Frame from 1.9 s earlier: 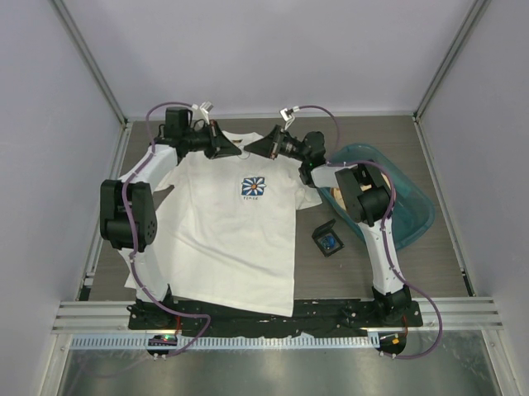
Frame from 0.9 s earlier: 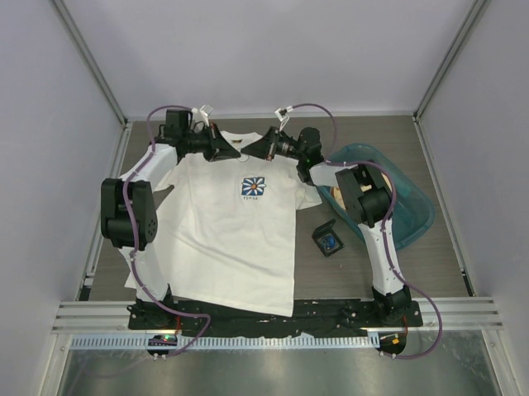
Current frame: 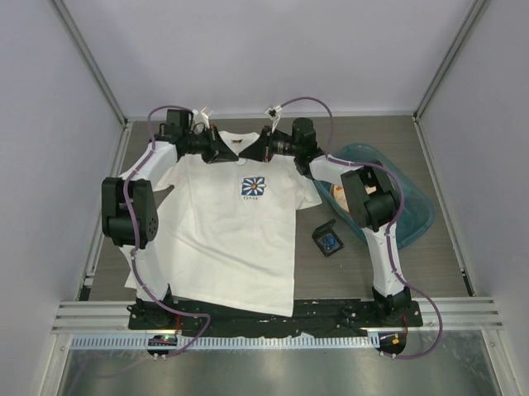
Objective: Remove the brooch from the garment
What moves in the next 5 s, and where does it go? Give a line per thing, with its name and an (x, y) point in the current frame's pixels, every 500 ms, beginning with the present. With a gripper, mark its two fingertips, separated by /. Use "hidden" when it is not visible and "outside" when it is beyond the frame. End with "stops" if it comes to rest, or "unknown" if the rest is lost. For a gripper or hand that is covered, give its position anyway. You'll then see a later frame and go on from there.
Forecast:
small round white brooch: (241, 160) (239, 156) (235, 156) (236, 155) (236, 154) (234, 157) (232, 156) (230, 156) (229, 157) (230, 159) (230, 161)
robot's left gripper: (238, 158)/(238, 158) (237, 154)/(237, 154) (232, 155)/(232, 154) (232, 154)/(232, 154) (233, 152)/(233, 152) (232, 157)/(232, 157) (232, 155)/(233, 155) (228, 155)/(228, 155) stops
robot's right gripper: (240, 155)/(241, 155) (238, 151)/(239, 150) (232, 151)/(234, 151) (232, 150)/(234, 150) (235, 149)/(236, 148) (234, 154)/(235, 154) (234, 152)/(235, 151) (229, 152)/(231, 151) (227, 152)/(230, 151) (231, 153)/(236, 152) (239, 150)/(244, 149)

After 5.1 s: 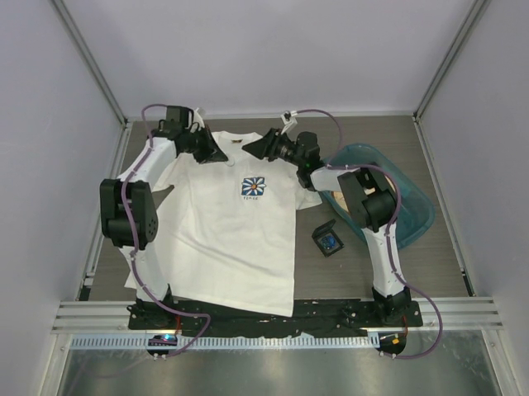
robot's left gripper: (227, 158)/(227, 158) (165, 183)/(166, 183) (143, 207)/(143, 207) (129, 216)/(129, 216) (124, 215)/(124, 215) (124, 213)/(125, 213) (125, 212)/(125, 212) (123, 210)/(124, 210) (121, 213)/(123, 213) (117, 213)/(128, 214) (114, 211)/(132, 212)
robot's right gripper: (243, 147)/(249, 147) (248, 153)/(254, 153) (248, 155)/(253, 155) (244, 160)/(249, 159) (243, 161)/(248, 160) stops

